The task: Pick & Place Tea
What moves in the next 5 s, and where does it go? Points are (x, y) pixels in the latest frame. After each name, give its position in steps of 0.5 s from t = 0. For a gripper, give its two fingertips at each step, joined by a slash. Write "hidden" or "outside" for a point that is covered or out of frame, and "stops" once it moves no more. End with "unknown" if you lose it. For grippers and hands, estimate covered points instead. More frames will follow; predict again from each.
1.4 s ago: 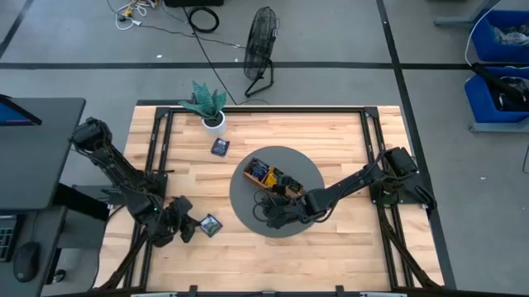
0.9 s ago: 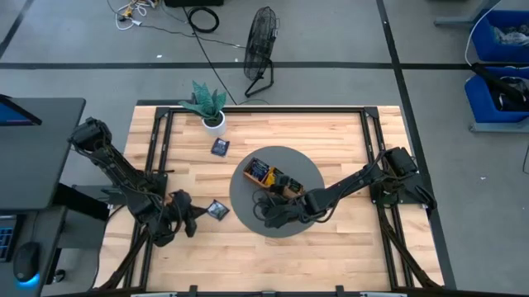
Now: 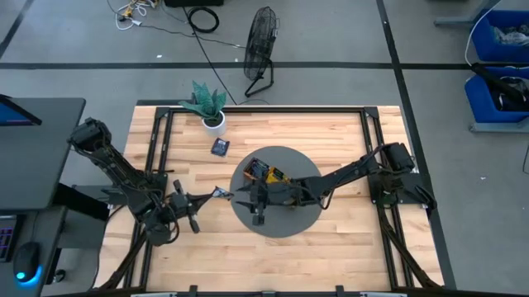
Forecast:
dark blue tea packet: (222, 194) (226, 192) (229, 189) (235, 186) (246, 178) (258, 170) (258, 170) hidden hidden hidden hidden
robot's left gripper: (211, 196)/(211, 196) (217, 196)/(217, 196) (218, 195)/(218, 195) (215, 195)/(217, 198) (209, 188)/(211, 193) (209, 197)/(208, 202) (208, 190)/(207, 195) (209, 188)/(208, 193) (209, 188)/(208, 193) (210, 190)/(209, 195) (221, 194)/(219, 205)
robot's right gripper: (236, 202)/(237, 190) (232, 203)/(233, 191) (233, 198)/(233, 197) (243, 190)/(243, 190) (258, 180)/(258, 180) (266, 174)/(266, 174) (269, 171)/(269, 171) (267, 172)/(267, 172) (266, 171)/(266, 171) (254, 199)/(254, 199) (243, 204)/(243, 204)

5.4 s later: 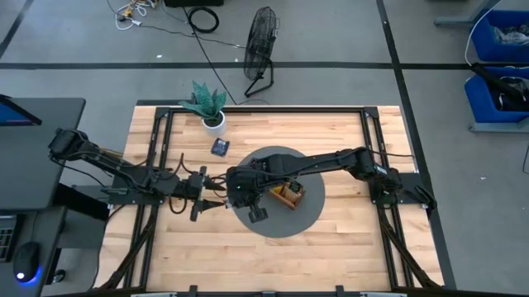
dark blue tea packet: (230, 201) (228, 200) (227, 200) (226, 199) (224, 203) (223, 199) (225, 196) (228, 193) (237, 183) (252, 168) (256, 168)
robot's left gripper: (226, 191)/(224, 205) (227, 193)/(225, 204) (226, 197)/(226, 198) (225, 198)/(225, 198) (221, 200)/(221, 201) (221, 197)/(221, 197) (223, 193)/(223, 194) (224, 190)/(224, 190) (224, 185)/(225, 191) (217, 174)/(218, 179) (212, 170)/(213, 175)
robot's right gripper: (240, 203)/(240, 203) (238, 201)/(238, 201) (237, 201)/(236, 200) (242, 202)/(240, 194) (238, 201)/(237, 193) (242, 198)/(241, 189) (241, 200)/(240, 191) (238, 193)/(238, 192) (248, 181)/(248, 181) (259, 169)/(259, 169) (262, 167)/(262, 167)

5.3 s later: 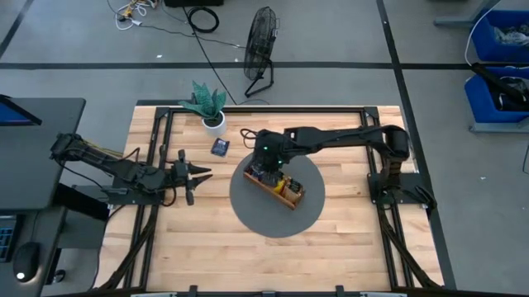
robot's left gripper: (211, 170)/(212, 175) (211, 170)/(212, 175) (211, 170)/(212, 175) (211, 170)/(212, 175) (211, 171)/(212, 176) (210, 169)/(211, 173) (210, 157)/(213, 165) (212, 150)/(218, 161) (217, 147)/(222, 158) (223, 147)/(227, 158) (220, 150)/(223, 157)
robot's right gripper: (261, 169)/(261, 169) (261, 171)/(261, 171) (261, 172)/(261, 171) (262, 172)/(263, 168) (245, 185)/(245, 180) (254, 193)/(253, 189) (273, 192)/(273, 188) (274, 192)/(274, 187) (285, 180)/(285, 176) (286, 181)/(286, 177) (287, 186)/(287, 182)

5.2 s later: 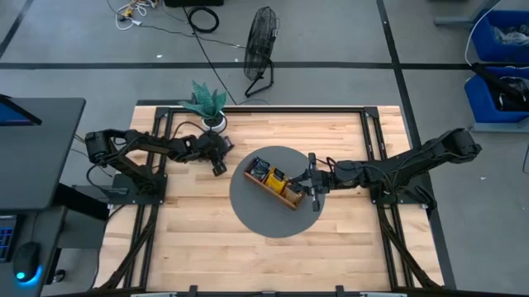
dark blue tea packet: (225, 145) (225, 153) (223, 172) (222, 179) (221, 183) (222, 183) (222, 184) (222, 186) (223, 188) (226, 188) (232, 186)
robot's left gripper: (221, 155)/(222, 157) (222, 166)/(222, 166) (218, 185)/(218, 185) (219, 189)/(219, 191) (211, 188)/(209, 198) (213, 185)/(211, 195) (214, 185)/(213, 192) (214, 190)/(214, 190) (216, 193)/(216, 193) (219, 189)/(219, 189) (224, 187)/(224, 187)
robot's right gripper: (287, 186)/(287, 182) (287, 186)/(287, 182) (287, 186)/(287, 182) (287, 186)/(287, 182) (287, 186)/(287, 182) (287, 186)/(287, 182) (287, 186)/(287, 182) (288, 187)/(287, 182) (281, 190)/(281, 185) (258, 197)/(256, 185) (243, 193)/(242, 181)

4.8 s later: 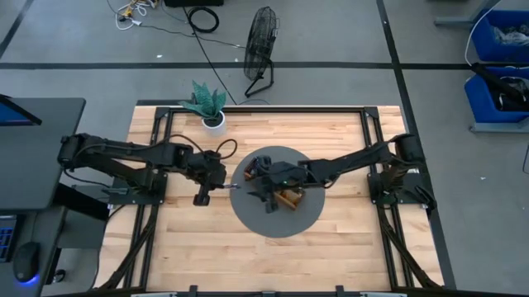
dark blue tea packet: (231, 186) (233, 186) (234, 185) (234, 185) (234, 182) (233, 178) (236, 173) (233, 166) (231, 164) stops
robot's left gripper: (223, 188)/(223, 188) (225, 186)/(225, 187) (228, 186)/(227, 186) (230, 185)/(230, 185) (228, 178)/(227, 183) (222, 179)/(222, 181) (221, 174)/(221, 176) (219, 168)/(219, 173) (221, 156)/(222, 169) (228, 160)/(228, 169) (228, 166)/(228, 166)
robot's right gripper: (248, 193)/(247, 180) (240, 191)/(238, 178) (238, 191)/(237, 180) (238, 184)/(238, 183) (243, 184)/(243, 184) (244, 184)/(244, 184) (243, 172)/(243, 172) (241, 165)/(241, 165) (239, 161)/(239, 161) (233, 159)/(233, 159) (232, 160)/(232, 160)

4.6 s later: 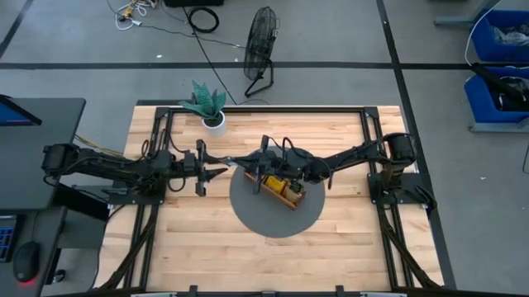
dark blue tea packet: (226, 161) (229, 166) (232, 170) (234, 175) (234, 177) (234, 177) (237, 175) (243, 172) (248, 169) (254, 167) (257, 167)
robot's left gripper: (228, 161)/(228, 169) (228, 166)/(228, 166) (229, 172)/(229, 172) (227, 177)/(227, 177) (227, 180)/(227, 180) (228, 179)/(228, 179) (229, 178)/(229, 179) (229, 176)/(229, 177) (227, 163)/(228, 168) (226, 160)/(227, 165) (225, 159)/(227, 163)
robot's right gripper: (233, 158)/(233, 158) (232, 161)/(233, 161) (237, 173)/(238, 166) (239, 179)/(240, 168) (233, 178)/(234, 167) (233, 177)/(233, 167) (234, 176)/(234, 171) (235, 171)/(235, 171) (246, 168)/(246, 168) (258, 164)/(258, 164) (258, 170)/(258, 170)

